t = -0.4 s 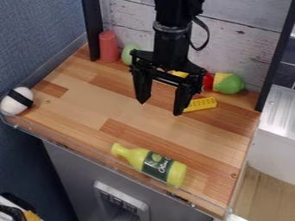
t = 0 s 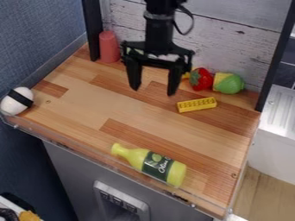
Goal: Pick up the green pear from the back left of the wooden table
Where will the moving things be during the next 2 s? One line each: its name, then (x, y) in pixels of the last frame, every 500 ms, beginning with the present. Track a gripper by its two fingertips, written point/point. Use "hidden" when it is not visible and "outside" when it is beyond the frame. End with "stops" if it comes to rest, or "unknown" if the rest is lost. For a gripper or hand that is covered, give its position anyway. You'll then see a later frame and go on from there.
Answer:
black robot gripper: (135, 90)/(170, 96) (120, 67)/(153, 69) (120, 66)/(148, 70) (119, 74)/(142, 76) (118, 78)/(139, 80)

